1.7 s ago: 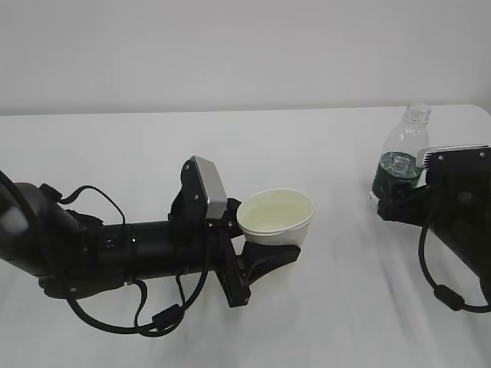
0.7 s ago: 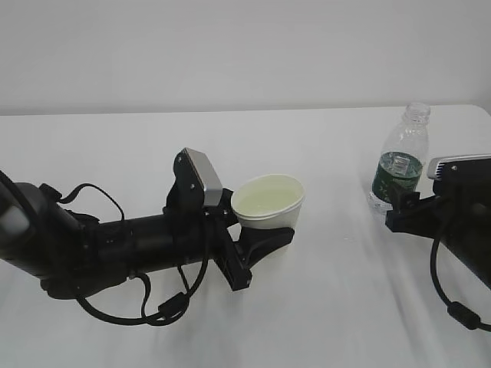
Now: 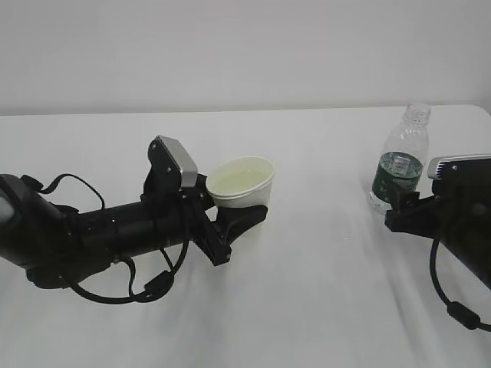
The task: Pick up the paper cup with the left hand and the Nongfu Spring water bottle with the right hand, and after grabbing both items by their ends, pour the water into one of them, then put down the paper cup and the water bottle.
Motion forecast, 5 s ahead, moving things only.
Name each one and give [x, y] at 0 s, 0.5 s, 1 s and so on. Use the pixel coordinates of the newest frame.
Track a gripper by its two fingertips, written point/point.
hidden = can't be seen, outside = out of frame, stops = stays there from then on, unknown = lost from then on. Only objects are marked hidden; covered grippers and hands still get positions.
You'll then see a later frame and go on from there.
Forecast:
white paper cup: [241, 192] [218, 182] [195, 171] [173, 160] [154, 153] [135, 146] [116, 139] [102, 144] [89, 151] [92, 169] [93, 171]
robot's left gripper: [247, 192]/[263, 211] [224, 180]/[240, 196] [204, 170]/[221, 184] [178, 159]/[196, 172] [152, 150]/[171, 160] [136, 144]/[156, 153] [117, 142]/[139, 149] [89, 138]/[111, 144] [88, 151]/[110, 157] [92, 169]/[114, 174] [87, 166]/[119, 174]

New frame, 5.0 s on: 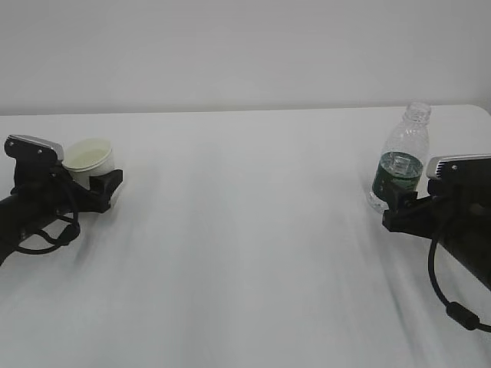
robot's left gripper: [88, 166]/[119, 174] [87, 170]/[119, 178] [79, 173]/[113, 181] [73, 193]/[106, 201] [66, 187]/[100, 196] [52, 167]/[88, 176] [38, 132]/[77, 140] outside/[37, 87] outside outside outside
robot's right gripper: [386, 191]/[425, 187] [386, 191]/[425, 187] [385, 191]/[424, 187] [385, 191]/[423, 187] [383, 185]/[422, 180] [392, 189]/[431, 183] [411, 179]/[455, 173] [426, 158]/[472, 152] [443, 130]/outside [454, 108]/outside [472, 95]/outside

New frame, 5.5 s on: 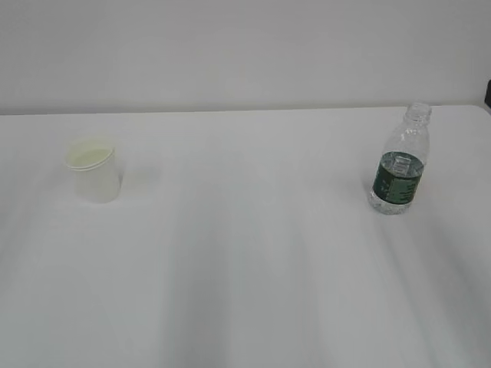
robot's right gripper: [489, 93]/outside outside outside outside outside outside outside outside stops

